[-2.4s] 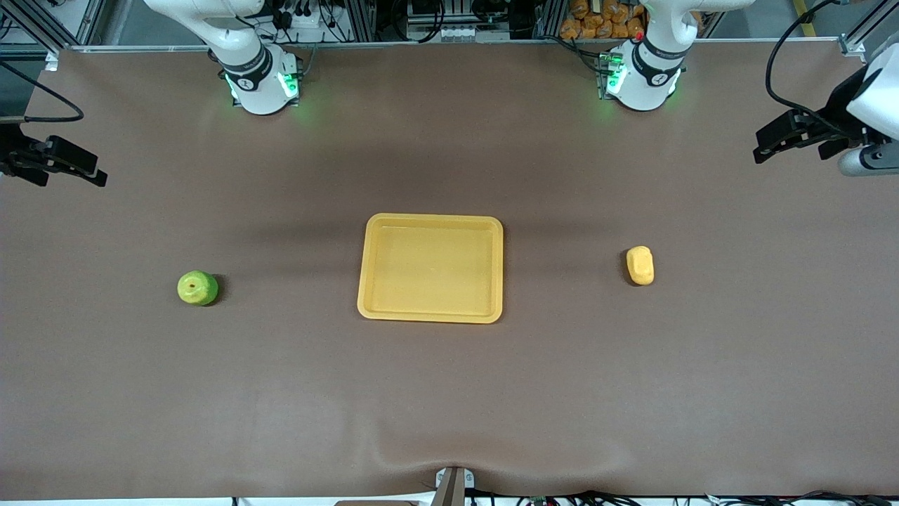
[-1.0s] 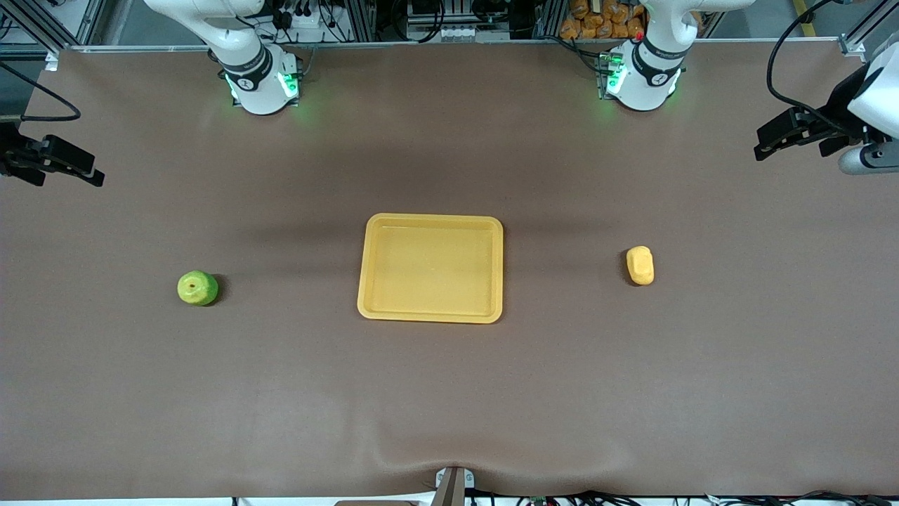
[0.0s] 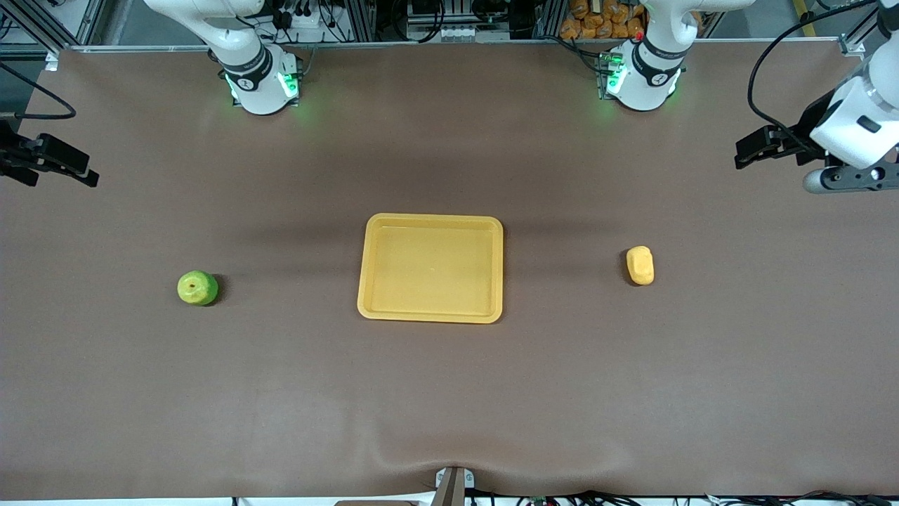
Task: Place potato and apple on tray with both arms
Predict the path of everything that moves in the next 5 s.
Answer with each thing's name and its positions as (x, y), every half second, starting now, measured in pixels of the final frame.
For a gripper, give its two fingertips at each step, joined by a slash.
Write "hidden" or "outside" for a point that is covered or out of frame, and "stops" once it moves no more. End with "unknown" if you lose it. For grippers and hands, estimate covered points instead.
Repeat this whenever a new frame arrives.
robot's left gripper: (743, 168)/(801, 164) (715, 188)/(769, 186) (700, 207)/(752, 205) (675, 238)/(721, 237) (658, 254)/(701, 253) (646, 264)/(685, 259) (637, 269)/(674, 263) (632, 272)/(666, 266) (631, 272)/(663, 266) (631, 270)/(659, 265) (625, 270)/(644, 267)
robot's right gripper: (40, 181)/(95, 182) (35, 184)/(93, 186) (33, 210)/(93, 212) (38, 217)/(98, 219) (76, 244)/(129, 245) (108, 263)/(157, 263) (121, 270)/(168, 270) (148, 283)/(190, 283) (162, 275)/(202, 276) (174, 270)/(212, 272) (164, 281)/(202, 282)

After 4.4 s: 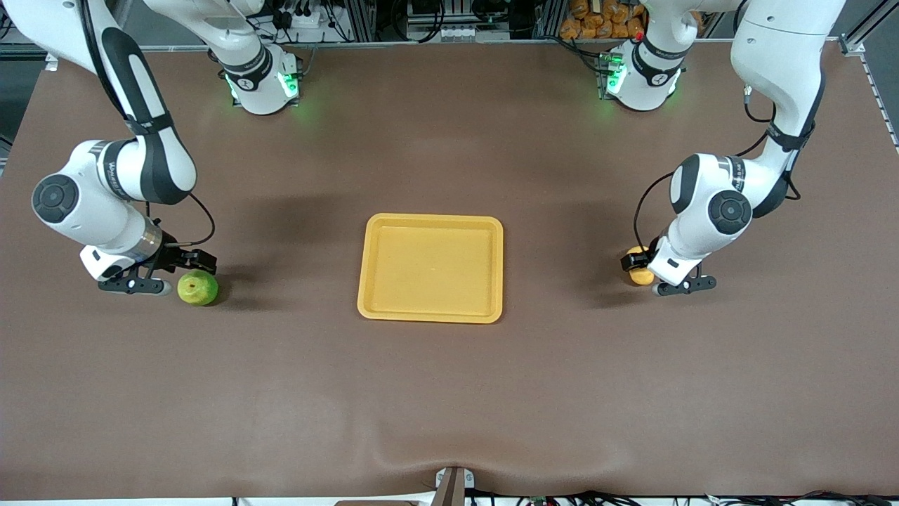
green apple: (198, 288) (198, 288) (198, 289) (197, 289) (192, 292) (167, 302) (180, 307) (264, 284) (335, 284) hidden hidden
yellow potato: (641, 264) (632, 264) (594, 262) (555, 260) (517, 257) hidden hidden hidden hidden hidden hidden
robot's left gripper: (631, 270)/(659, 265) (628, 270)/(647, 267) (599, 267)/(619, 266) (552, 259)/(573, 262) (505, 258)/(526, 261) (474, 258)/(495, 259) (468, 265)/(488, 266) (471, 269)/(491, 271) (473, 270)/(493, 271) (466, 270)/(501, 273) (482, 274)/(522, 273)
robot's right gripper: (174, 269)/(212, 271) (166, 280)/(204, 281) (169, 283)/(206, 283) (178, 287)/(214, 287) (180, 294)/(210, 294) (149, 309)/(183, 306) (162, 314)/(199, 297) (254, 300)/(275, 267) (328, 300)/(337, 266) (376, 290)/(377, 258) (380, 283)/(379, 252)

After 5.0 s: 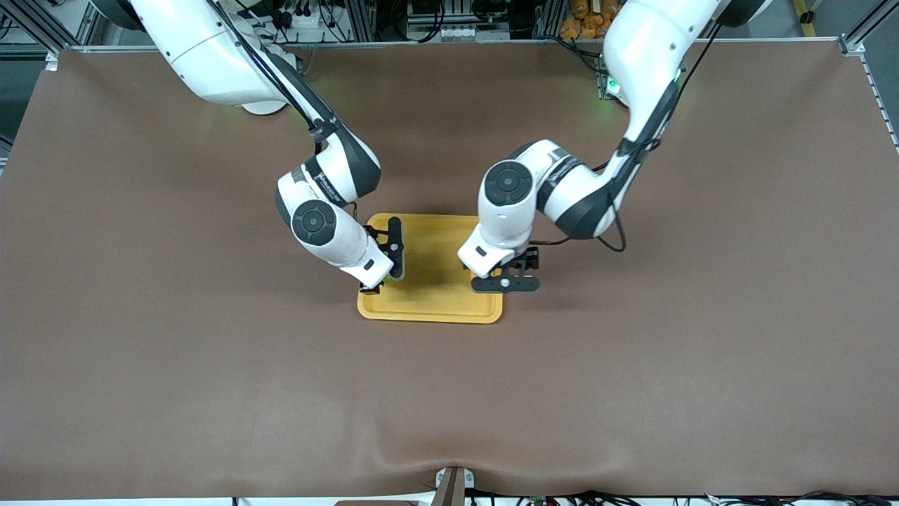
robot's left gripper: (481, 274)/(522, 273) (539, 278)/(585, 272) (623, 269)/(675, 261) (678, 247)/(734, 239) (710, 219)/(769, 210) (751, 186)/(812, 181) (749, 168)/(810, 163) (752, 157)/(813, 152) stops
robot's right gripper: (380, 283)/(379, 252) (390, 280)/(388, 250) (387, 281)/(385, 252) (387, 284)/(384, 249) (381, 278)/(381, 242) (368, 273)/(370, 235) (307, 275)/(318, 234) (231, 287)/(259, 245) (153, 274)/(194, 237) (65, 194)/(124, 181) (59, 155)/(114, 155)

